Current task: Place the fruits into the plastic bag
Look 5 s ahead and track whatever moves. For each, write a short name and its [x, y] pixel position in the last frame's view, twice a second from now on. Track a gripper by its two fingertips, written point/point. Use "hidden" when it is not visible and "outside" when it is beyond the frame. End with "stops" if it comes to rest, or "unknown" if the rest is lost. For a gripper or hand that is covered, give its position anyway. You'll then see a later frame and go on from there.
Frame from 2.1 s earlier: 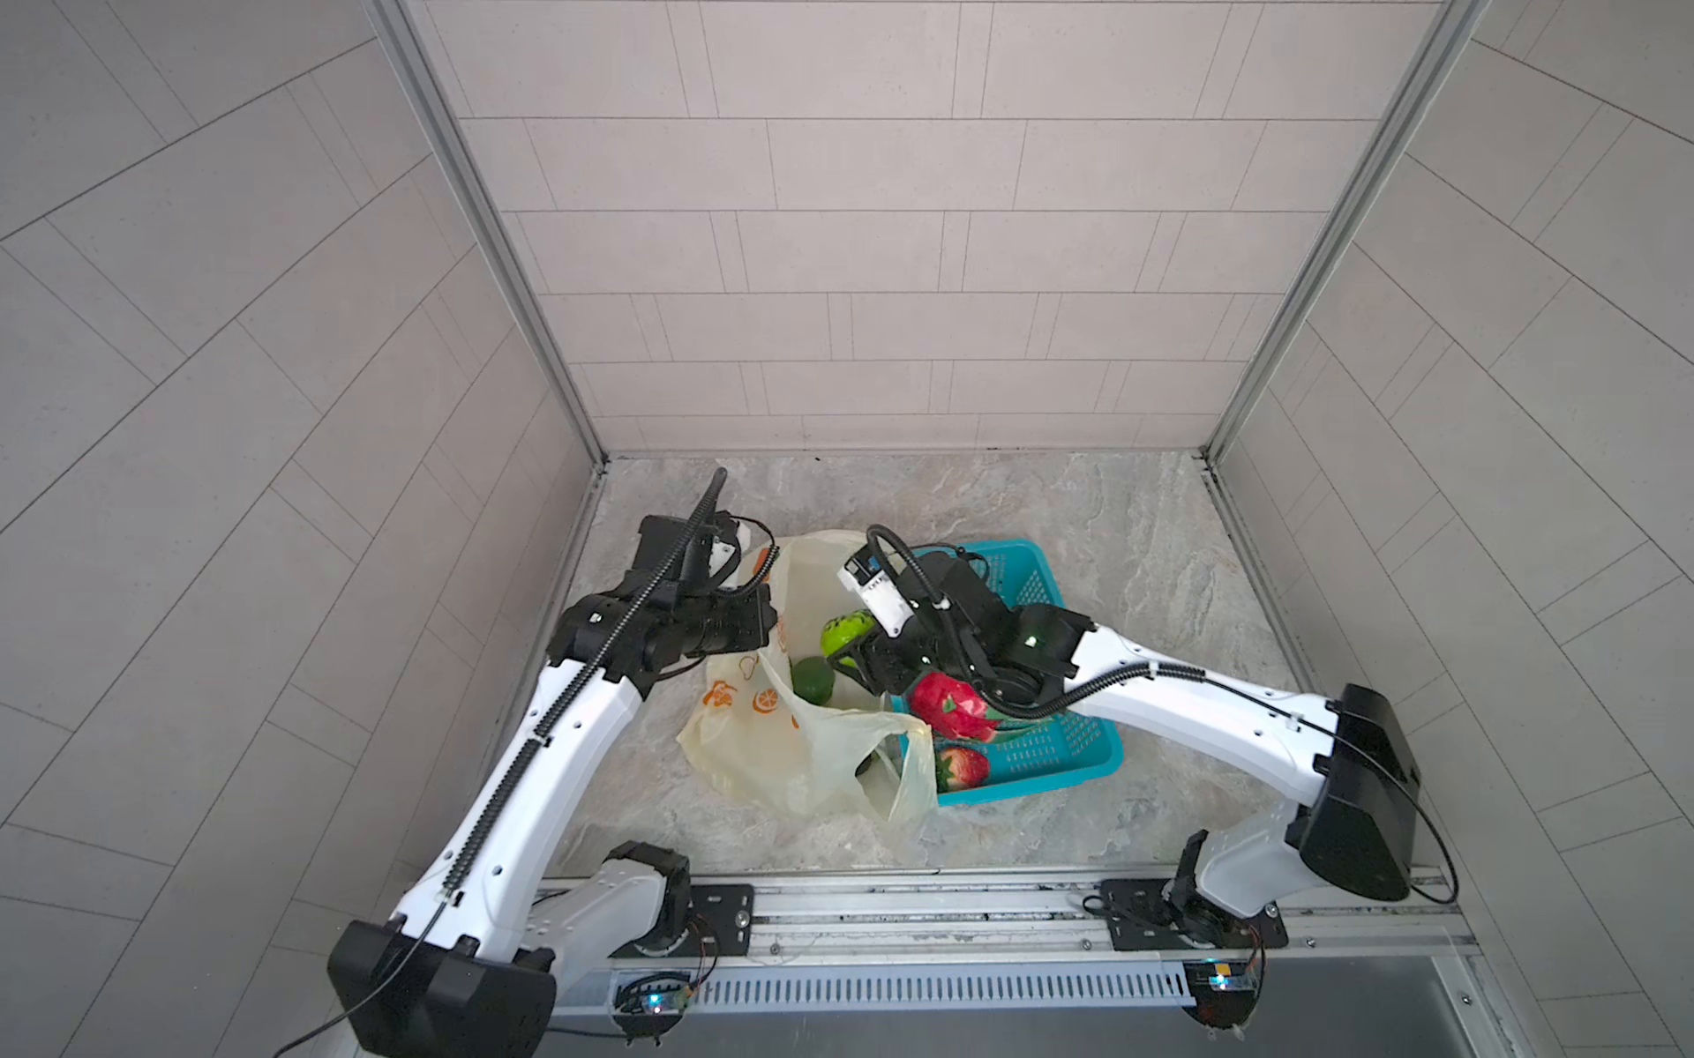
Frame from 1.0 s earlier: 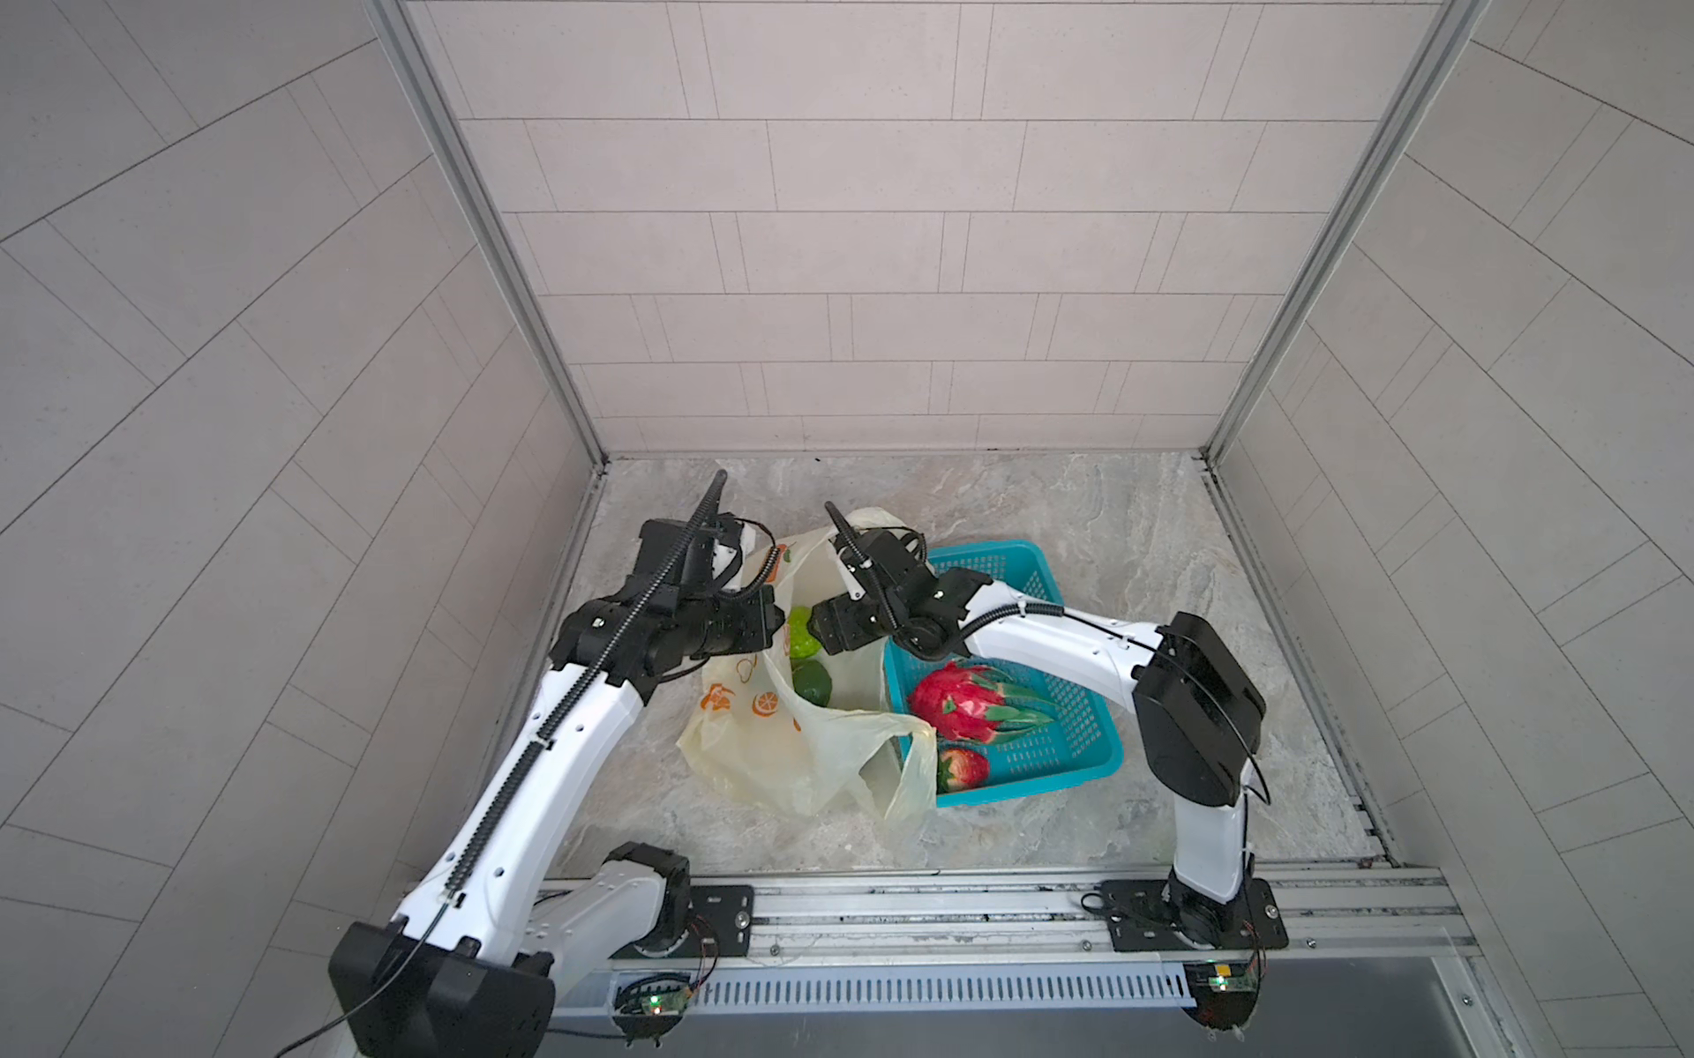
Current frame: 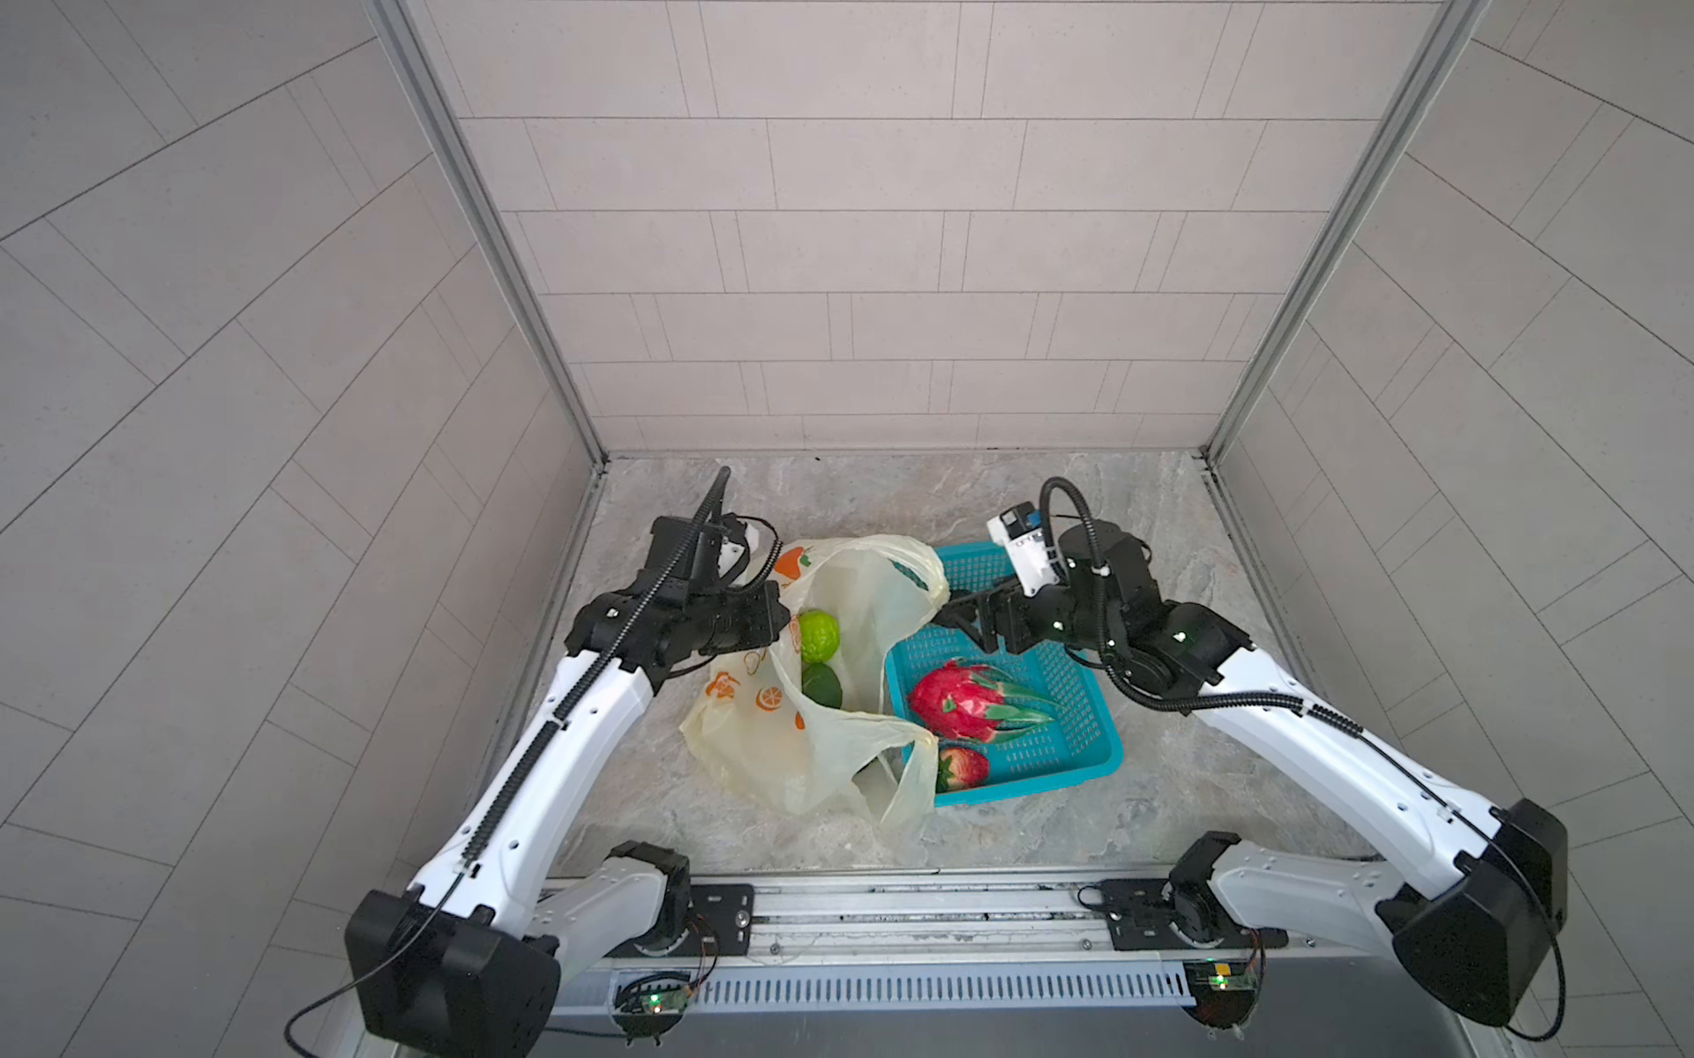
dark brown avocado: [956, 611] [956, 611] [954, 625] [942, 640] [951, 644] [963, 639] [975, 625] [919, 630] [865, 633] stops
right gripper: [934, 622]/[953, 592] [951, 620]/[951, 585] [963, 628]/[945, 601] [958, 645]/[934, 622] [946, 660]/[936, 628] [951, 659]/[953, 625] [958, 645]/[979, 615] [904, 653]/[929, 618] [852, 657]/[875, 620] stops

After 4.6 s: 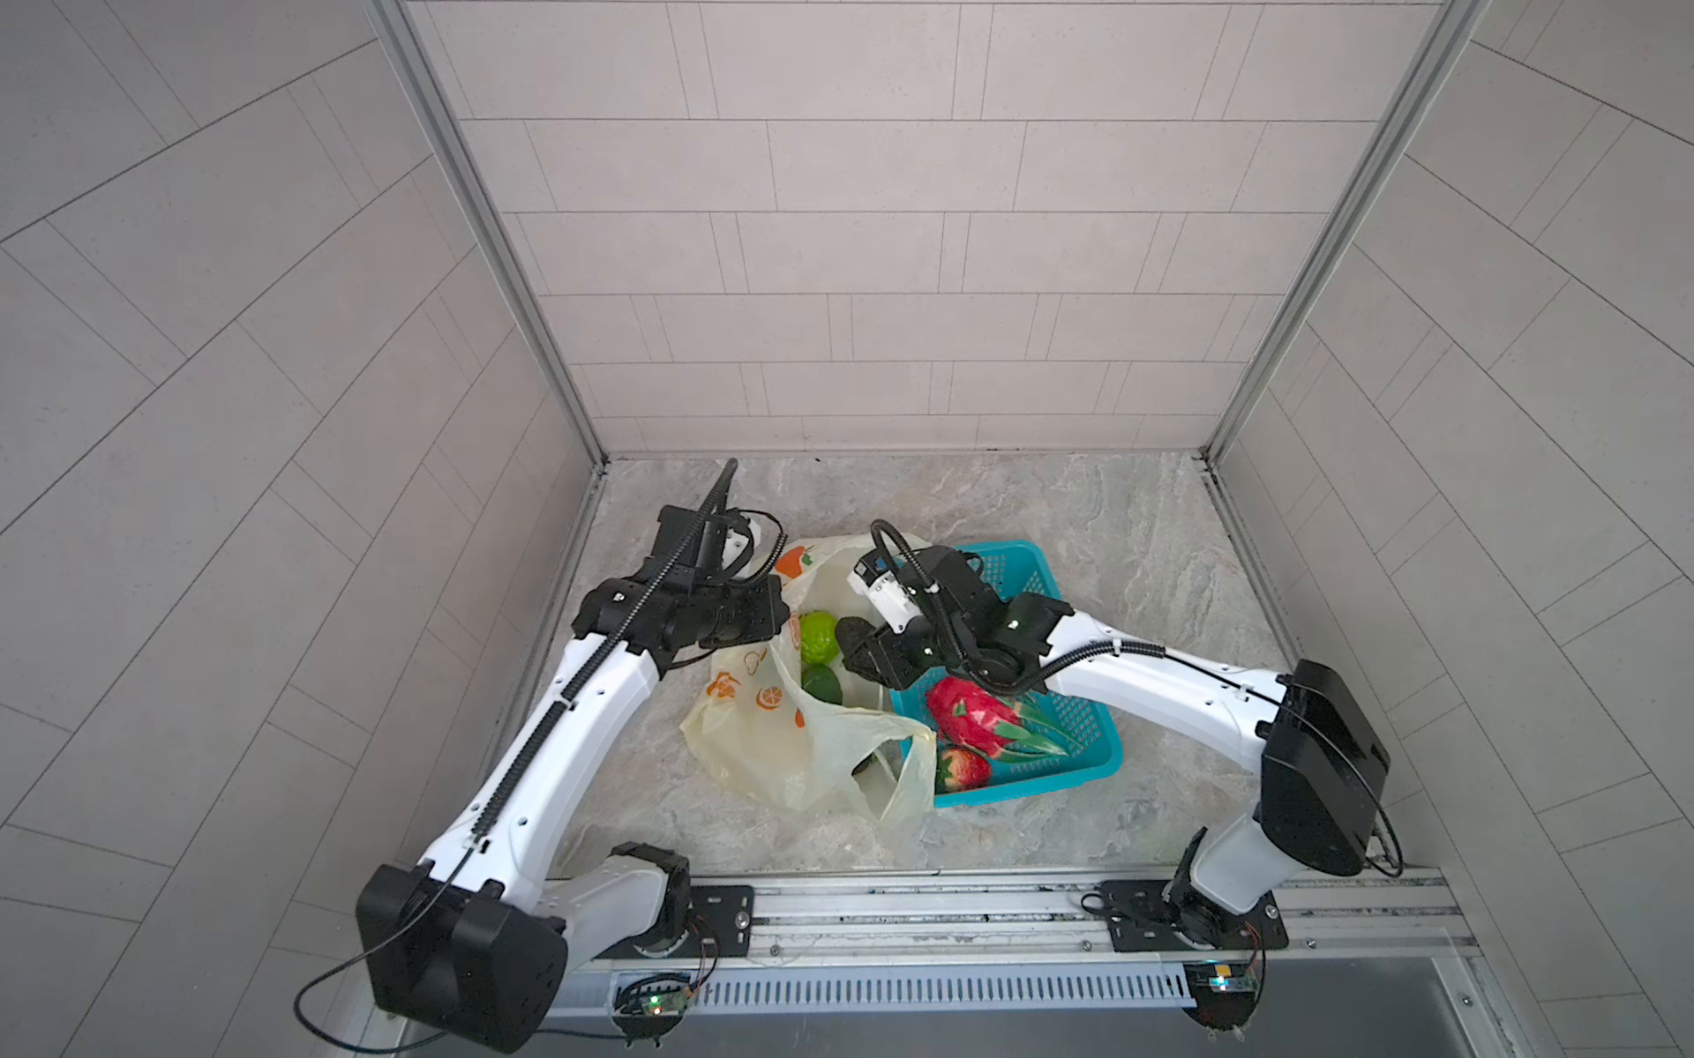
dark brown avocado: [858, 640] [869, 645] [839, 649] [834, 667] [855, 688] stops
pink dragon fruit: [987, 717] [987, 717] [987, 717] [987, 717] [987, 716] [986, 714] [979, 711] [981, 693] [994, 676] [972, 658] [863, 648]
right gripper: [844, 661]/[868, 627] [855, 666]/[879, 631] [831, 668]/[850, 632] [862, 645]/[893, 607] [940, 627]/[986, 591] [976, 692]/[1007, 667] [949, 726]/[977, 686] [951, 702]/[977, 665] [969, 680]/[1001, 646] [957, 671]/[1003, 634] [852, 653]/[895, 619]

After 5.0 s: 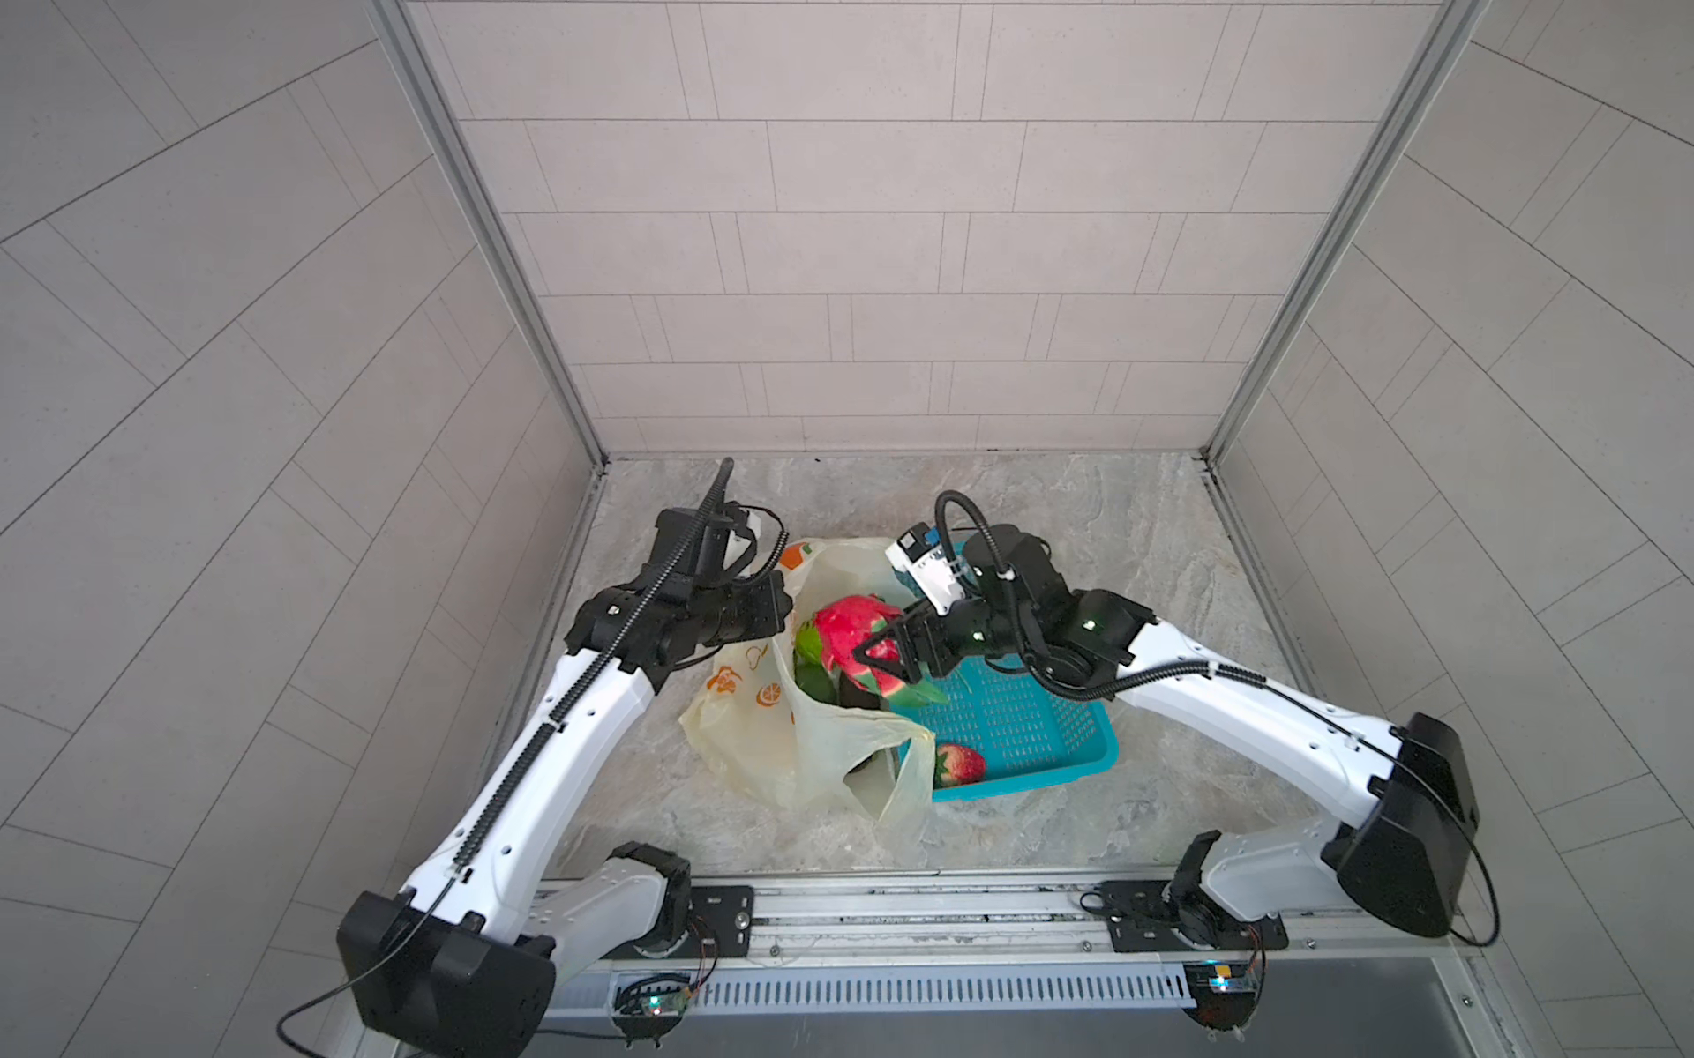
pink dragon fruit: [863, 648] [842, 608] [817, 621] [809, 635] stops
small red strawberry: [956, 764] [956, 764] [956, 764] [956, 764] [956, 764] [956, 764] hidden hidden [987, 756] [965, 714] [869, 658]
right gripper: [852, 653]/[895, 619] [824, 595]/[867, 570] [799, 607]/[830, 578] [820, 620]/[846, 585] [873, 626]/[897, 585] [998, 553]/[1020, 587] [992, 633]/[1014, 656] [943, 761]/[972, 742] [960, 764]/[991, 742] [944, 716]/[978, 690] [852, 663]/[883, 634]

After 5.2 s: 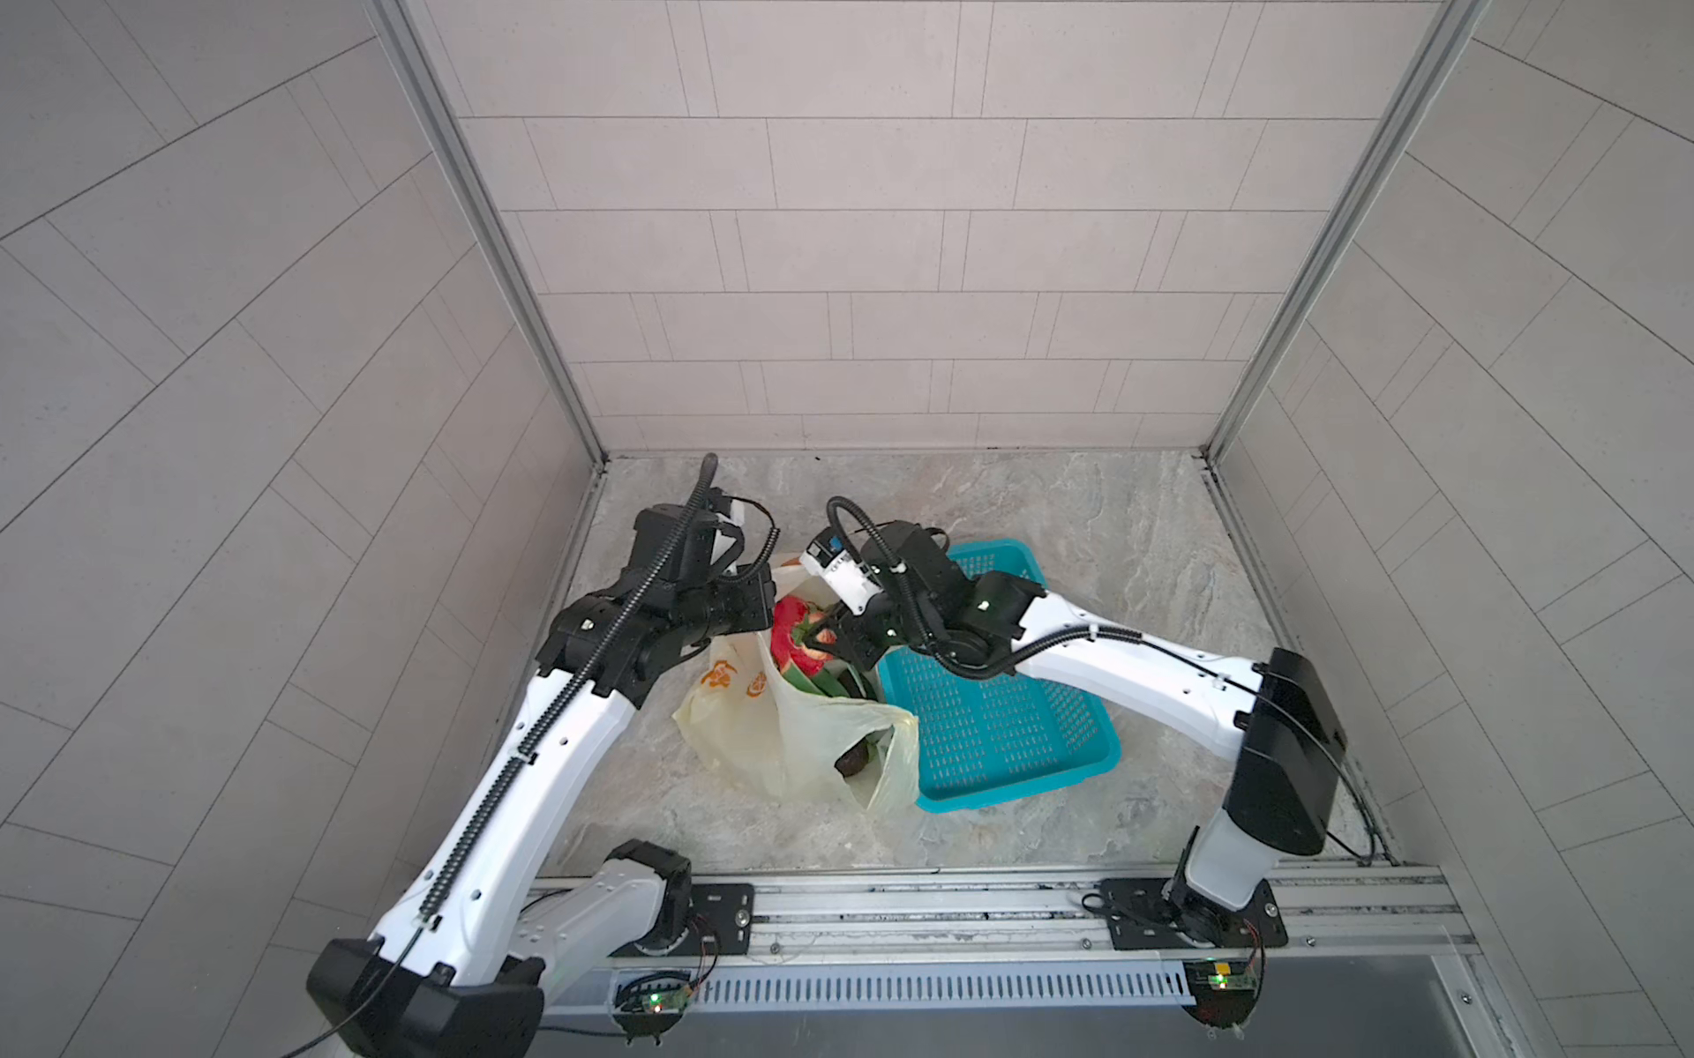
teal plastic basket: [990, 677] [990, 677] [990, 677] [990, 677] [1005, 673] [1021, 671] [1035, 669] [1034, 669] [1062, 661] stops
small red strawberry: [818, 632] hidden hidden [852, 754] [852, 750] [851, 743] [850, 735] stops
left gripper: [773, 595]/[773, 603] [768, 597]/[768, 605] [768, 596]/[768, 604] [768, 595]/[768, 603] [764, 598]/[763, 606] [756, 605]/[753, 613] [749, 611]/[744, 619] stops
right gripper: [802, 640]/[831, 611] [811, 672]/[837, 643] [885, 670]/[909, 646] [959, 669]/[980, 648] [959, 685]/[986, 669] [922, 707]/[959, 709] [885, 729]/[933, 747] [874, 741]/[916, 757] [912, 703]/[954, 722] [897, 701]/[931, 721] [881, 699]/[908, 720]

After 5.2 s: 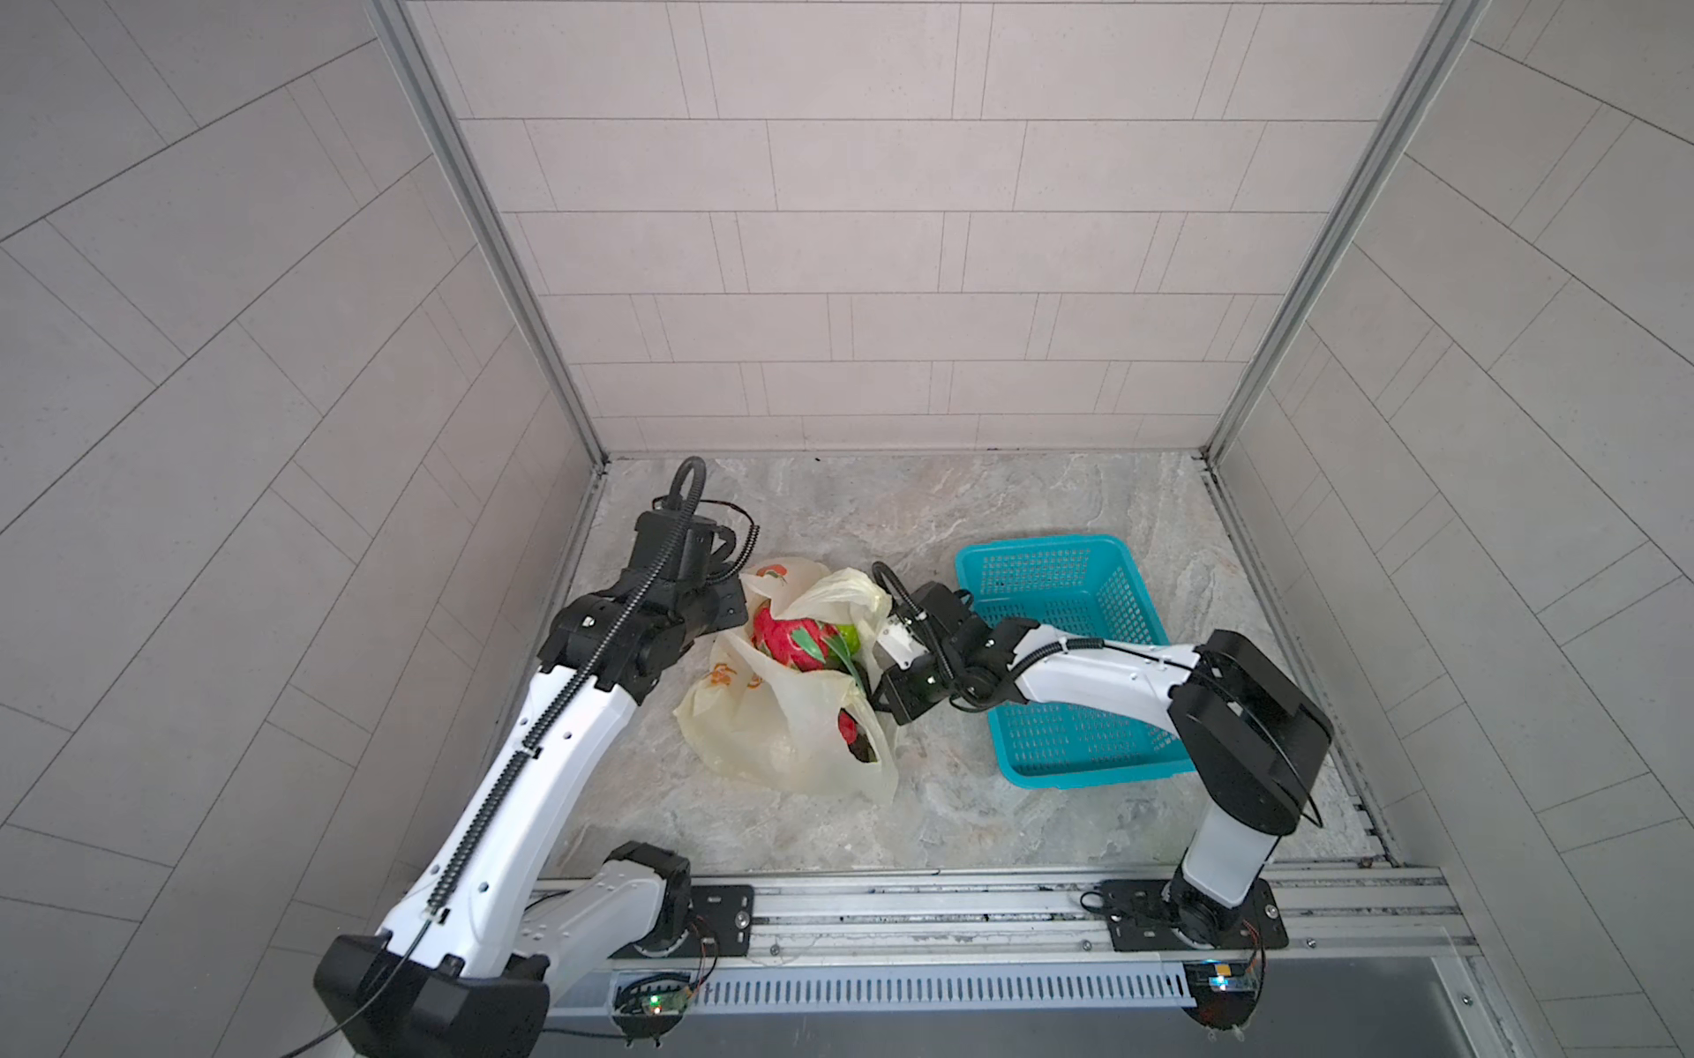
cream plastic bag: [789, 680] [797, 677] [789, 680] [786, 677] [792, 665] [795, 661] [804, 661] [808, 661] [811, 660] [821, 653] [821, 651]
light green round fruit: [839, 640] [842, 632] [839, 651] hidden hidden hidden hidden hidden [856, 619] [850, 606] [850, 604]
dark brown avocado: [858, 693] [858, 688] hidden hidden hidden hidden hidden hidden hidden [873, 648] [873, 646]
small red strawberry: [850, 727] [847, 727] [852, 730] hidden hidden [836, 653] hidden hidden hidden [823, 698] [822, 698]
left gripper: [741, 611]/[736, 619] [749, 603]/[744, 611] [749, 606]/[744, 614] [749, 606]/[744, 614] [751, 619]/[746, 627] [784, 629]/[768, 654] [853, 627]/[822, 681] [881, 635]/[853, 687] [853, 632]/[834, 675] [809, 611]/[802, 624] [806, 608]/[801, 622]
right gripper: [876, 698]/[900, 719] [887, 624]/[929, 653] [876, 783]/[932, 793] [856, 761]/[902, 776] [857, 691]/[906, 726] [862, 664]/[909, 705] [885, 659]/[925, 694] [878, 653]/[926, 690] [883, 644]/[932, 681] [926, 604]/[966, 639] [932, 590]/[958, 614]

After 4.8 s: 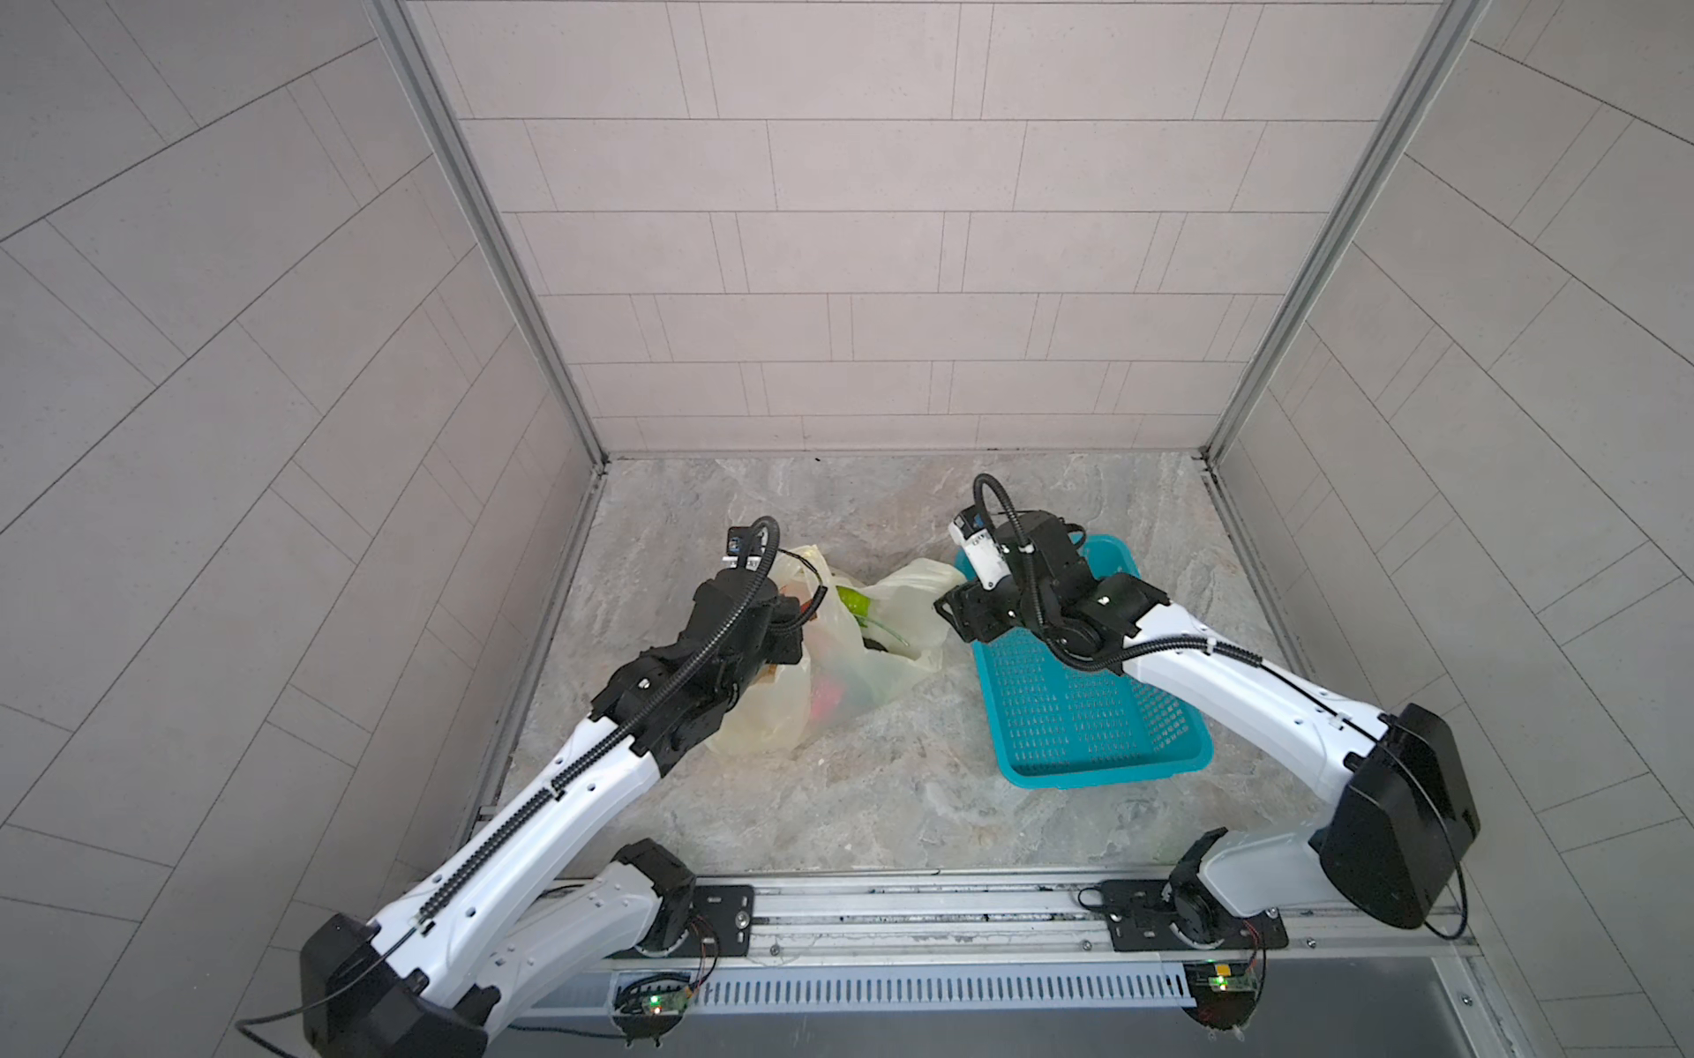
cream plastic bag: [821, 653] [822, 645] [864, 627] [904, 635] [901, 604] stops
teal plastic basket: [1083, 661] [1083, 661] [1083, 661] [1097, 659] [1104, 659] [1106, 659] [1106, 659] [1106, 659] [1111, 655] stops
light green round fruit: [850, 606] [850, 602] [903, 599] hidden [884, 553] hidden [900, 555] stops
dark brown avocado: [873, 648] [872, 642] [910, 642] hidden hidden hidden hidden hidden hidden hidden hidden
pink dragon fruit: [807, 616] [807, 612] [862, 607] hidden hidden hidden [855, 571] stops
left gripper: [807, 611]/[802, 624] [803, 603]/[798, 616] [823, 579]/[823, 591] [834, 569]/[836, 579] [850, 562]/[850, 572] [893, 548]/[888, 574] [766, 531]/[772, 569] [625, 582]/[658, 603] [607, 634]/[665, 640] [631, 623]/[696, 634] [630, 619]/[694, 630]
right gripper: [934, 606]/[966, 635] [926, 560]/[942, 573] [938, 499]/[947, 507] [934, 478]/[942, 486] [919, 472]/[928, 480] [940, 493]/[964, 524] [1043, 547]/[1055, 588] [1102, 598]/[1110, 633] [1097, 605]/[1111, 641] [1091, 594]/[1098, 633] [1085, 598]/[1091, 637]

